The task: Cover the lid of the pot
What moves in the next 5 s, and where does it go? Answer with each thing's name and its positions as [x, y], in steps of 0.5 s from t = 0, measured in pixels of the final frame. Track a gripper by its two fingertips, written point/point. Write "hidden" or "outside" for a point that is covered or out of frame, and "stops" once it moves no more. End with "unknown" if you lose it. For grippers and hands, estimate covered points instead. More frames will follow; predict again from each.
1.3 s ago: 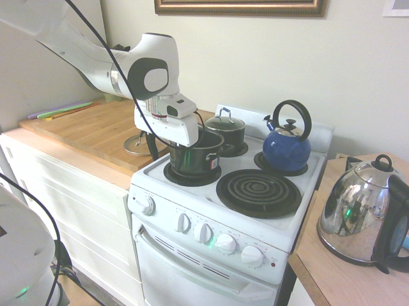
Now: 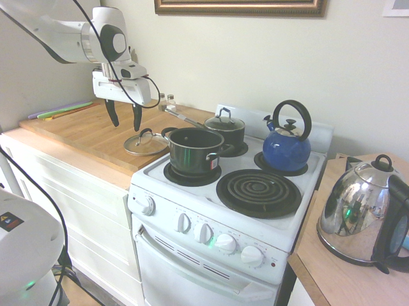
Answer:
glass pot lid: [146, 143] [146, 143] [146, 143] [146, 143] [146, 143] [147, 129] [148, 110] [163, 113] [183, 125] [196, 133] [195, 135]
robot gripper: [117, 126]/[137, 131] [131, 129]/[150, 134] [139, 133]/[154, 137] [142, 136]/[153, 139] [145, 136]/[151, 138] [147, 122]/[151, 123] [147, 102]/[152, 102] [162, 105]/[167, 106] [183, 116]/[188, 118] [196, 125]/[201, 127] [195, 126]/[201, 128]

